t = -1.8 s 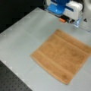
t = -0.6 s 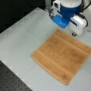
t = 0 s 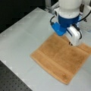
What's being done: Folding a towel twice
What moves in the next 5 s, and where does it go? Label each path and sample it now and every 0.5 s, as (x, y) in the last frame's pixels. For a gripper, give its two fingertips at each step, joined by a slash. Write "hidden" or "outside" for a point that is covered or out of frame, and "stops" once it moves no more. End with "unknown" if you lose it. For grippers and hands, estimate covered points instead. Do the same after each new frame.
gripper: (63, 35)/(70, 45) (66, 44)/(72, 55) (65, 49)/(70, 61) (66, 56)/(71, 69) (66, 61)/(72, 74) (65, 68)/(71, 81) (65, 72)/(69, 86) (65, 73)/(69, 87) (64, 73)/(68, 87) (64, 74)/(68, 88) (64, 74)/(68, 89)

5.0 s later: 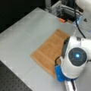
orange-brown towel: (63, 55) (63, 55) (63, 55) (63, 55) (63, 55) (63, 55) (63, 55) (63, 55) (63, 54) (63, 53) (64, 51)
gripper: (64, 74)/(68, 89) (64, 75)/(68, 89) (65, 75)/(68, 89) (64, 75)/(68, 89) (64, 75)/(67, 89) (64, 78)/(66, 87) (65, 81)/(65, 82) (65, 77)/(65, 78) (69, 72)/(69, 73) (73, 68)/(73, 69) (74, 59)/(74, 60)

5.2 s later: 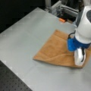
orange-brown towel: (64, 51) (65, 50) (66, 49) (67, 48) (67, 47) (68, 46) (69, 46) (70, 46) (71, 45) (72, 47) (72, 47)
gripper: (75, 56)/(75, 56) (78, 52)/(78, 52) (82, 49)/(82, 50) (83, 47)/(83, 48) (84, 45)/(84, 45) (87, 42)/(87, 43) outside outside outside outside outside

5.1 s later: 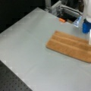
gripper: outside outside outside outside (89, 39)/outside (89, 42)/outside (88, 46)/outside (88, 51)/outside (89, 52)/outside (87, 53)/outside (86, 53)/outside

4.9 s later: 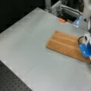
orange-brown towel: (72, 47) (72, 47) (72, 47) (72, 47) (72, 47) (72, 47) (72, 47) (71, 46) (71, 45) (70, 43) (66, 41)
gripper: (86, 53)/outside (87, 54)/outside (87, 54)/outside (86, 54)/(89, 65) (85, 55)/(89, 66) (86, 55)/(89, 66) (87, 56)/(89, 64) (88, 59)/(88, 60) (87, 56)/(88, 57) (86, 52)/(86, 53) (76, 39)/(76, 40)

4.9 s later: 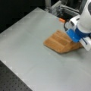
orange-brown towel: (67, 41) (64, 40) (63, 39) (61, 39) (60, 39) (59, 39) (58, 40) (57, 40) stops
gripper: (77, 41)/(78, 42) (69, 34)/(70, 35) (61, 31)/(62, 32) (56, 33)/(58, 34) (55, 37)/(56, 37) (52, 38)/(53, 38) (50, 40)/(51, 40) (49, 42)/(50, 42) (48, 42)/(49, 42) (44, 40)/(52, 42) (42, 33)/(51, 37)

